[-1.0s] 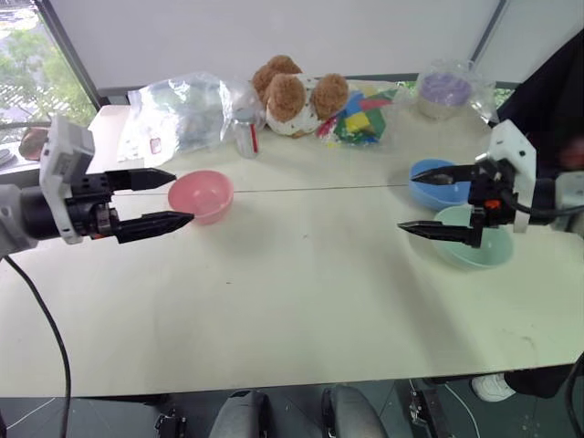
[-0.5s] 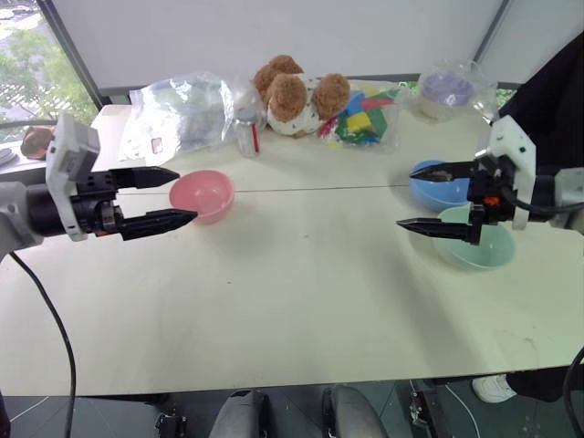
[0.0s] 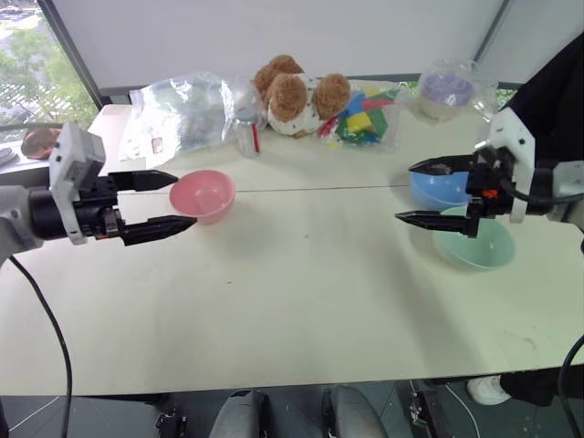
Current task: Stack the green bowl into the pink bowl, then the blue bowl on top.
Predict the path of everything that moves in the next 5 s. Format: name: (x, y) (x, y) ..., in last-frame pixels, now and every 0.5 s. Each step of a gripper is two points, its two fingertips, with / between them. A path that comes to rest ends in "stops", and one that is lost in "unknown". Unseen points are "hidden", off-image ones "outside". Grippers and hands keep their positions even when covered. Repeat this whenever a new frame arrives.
pink bowl: (202, 196) (204, 196) (207, 195) (276, 193) (314, 225) (319, 233) (313, 233) (312, 233) (310, 232) (316, 230) (310, 232)
green bowl: (474, 238) (477, 240) (480, 241) (480, 241) (480, 241) (479, 240) (473, 238) (459, 228) (387, 198) (322, 222) (315, 225)
left gripper: (179, 179)/(198, 220) (196, 196)/(207, 225) (213, 213)/(216, 231) (270, 212)/(276, 225) (306, 245)/(307, 258) (297, 205)/(285, 246) (221, 155)/(222, 197) (196, 151)/(199, 189) (185, 147)/(193, 185) stops
right gripper: (408, 169)/(394, 214) (406, 171)/(391, 216) (403, 173)/(387, 218) (423, 181)/(405, 225) (434, 190)/(414, 234) (447, 205)/(425, 245) (468, 238)/(447, 265) (444, 241)/(434, 254) (386, 219)/(375, 233) (339, 236)/(336, 251) (370, 219)/(367, 235)

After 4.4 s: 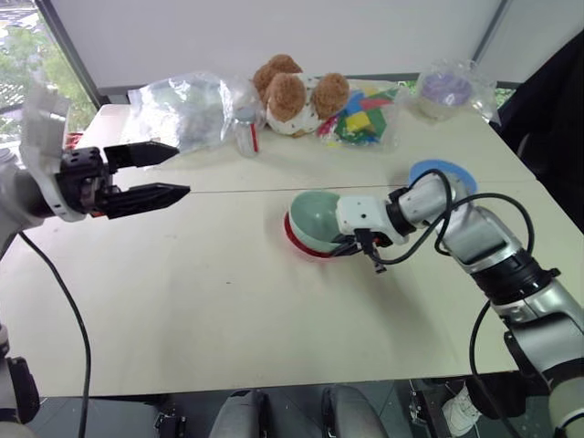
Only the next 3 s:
pink bowl: (317, 230) (311, 232) (305, 234) (307, 234) stops
green bowl: (324, 222) (316, 225) (309, 228) stops
blue bowl: (442, 185) (437, 184) (433, 182) (410, 184) (352, 194) (317, 210) (314, 218)
left gripper: (180, 151)/(191, 189) (182, 149)/(193, 187) (184, 148)/(196, 185) (182, 146)/(196, 184) (182, 145)/(197, 182) (181, 150)/(196, 187) (184, 163)/(198, 203)
right gripper: (333, 240)/(329, 254) (364, 222)/(361, 238) (395, 204)/(393, 223) (389, 205)/(389, 217) (351, 214)/(349, 228) (331, 213)/(332, 234) (359, 148)/(360, 197)

